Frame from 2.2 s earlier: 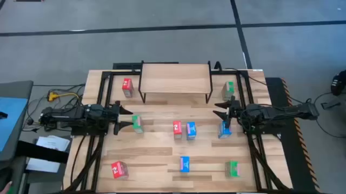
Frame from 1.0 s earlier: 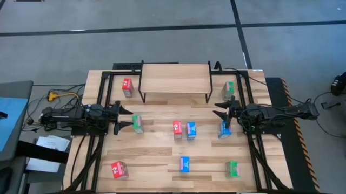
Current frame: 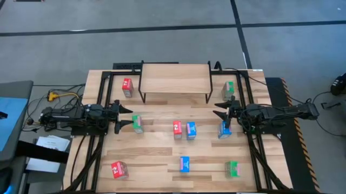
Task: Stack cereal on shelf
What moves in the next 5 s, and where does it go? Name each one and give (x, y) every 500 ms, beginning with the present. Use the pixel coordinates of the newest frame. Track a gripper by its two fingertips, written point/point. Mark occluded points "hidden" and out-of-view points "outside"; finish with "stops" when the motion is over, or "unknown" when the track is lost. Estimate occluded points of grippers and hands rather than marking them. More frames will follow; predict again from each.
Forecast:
robot's left gripper: (133, 113)/(134, 122) (133, 113)/(134, 122) (133, 113)/(134, 122) (133, 112)/(134, 122) (133, 113)/(134, 120) (133, 111)/(135, 116) (130, 105)/(130, 110) (125, 99)/(124, 103) (121, 95)/(119, 99) (124, 93)/(124, 98) (125, 96)/(127, 100)

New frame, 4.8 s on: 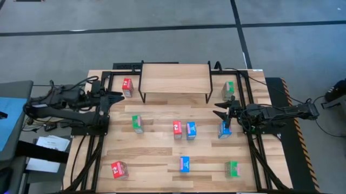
robot's left gripper: (124, 94)/(126, 98) (127, 100)/(130, 104) (131, 106)/(134, 112) (133, 110)/(137, 114) (132, 114)/(136, 118) (128, 121)/(133, 124) (129, 128)/(135, 130) (129, 124)/(136, 126) (131, 122)/(139, 124) (133, 121)/(142, 123) (133, 120)/(142, 122)

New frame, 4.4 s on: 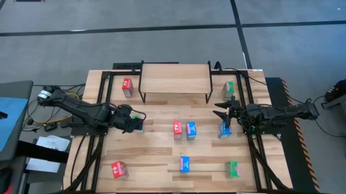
green cereal box: (138, 124) (138, 124) (138, 124) (138, 124) (138, 125) (139, 126) (140, 127) (147, 112) (143, 76) (144, 58) (150, 63)
robot's left gripper: (132, 122)/(141, 123) (133, 120)/(143, 122) (131, 119)/(141, 121) (132, 119)/(141, 121) (133, 118)/(139, 120) (134, 119)/(139, 121) (137, 121)/(142, 124) (143, 106)/(147, 111) (138, 70)/(141, 76) (138, 50)/(142, 57) (150, 59)/(152, 65)

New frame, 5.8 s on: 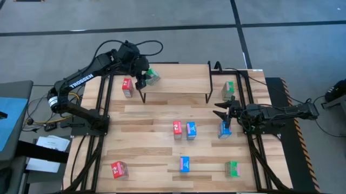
green cereal box: (152, 77) (152, 77) (151, 75) (150, 74) (151, 73) (153, 71) (153, 72) (153, 72) (154, 71) (154, 69) (153, 67)
robot's left gripper: (149, 71)/(151, 77) (149, 71)/(151, 77) (148, 69)/(150, 75) (148, 69)/(150, 75) (148, 66)/(151, 74) (147, 65)/(151, 72) (150, 64)/(154, 71) (153, 73)/(158, 79) (151, 74)/(156, 80) (146, 70)/(152, 75) (142, 66)/(148, 71)

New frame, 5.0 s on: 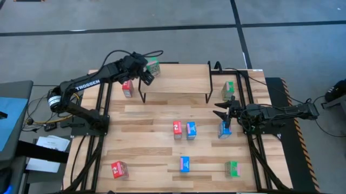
robot's left gripper: (142, 66)/(148, 71) (140, 63)/(146, 68) (143, 67)/(149, 72) (145, 74)/(151, 77) (149, 75)/(156, 79) (150, 73)/(155, 76) (151, 73)/(156, 75) (154, 75)/(159, 78) (156, 76)/(161, 78) (157, 76)/(161, 79) (151, 78)/(154, 81)

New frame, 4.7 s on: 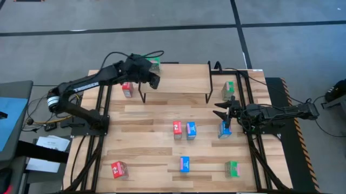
robot's left gripper: (156, 75)/(160, 78) (146, 80)/(149, 85) (138, 83)/(140, 89) stops
robot's right gripper: (213, 111)/(215, 104) (213, 111)/(215, 104) (214, 108)/(215, 103) (214, 112)/(214, 106) (216, 110)/(215, 105) (220, 104)/(221, 100) (224, 103)/(224, 101) (232, 101)/(234, 101) (231, 110)/(237, 111) (227, 123)/(236, 122) (232, 128)/(240, 126)

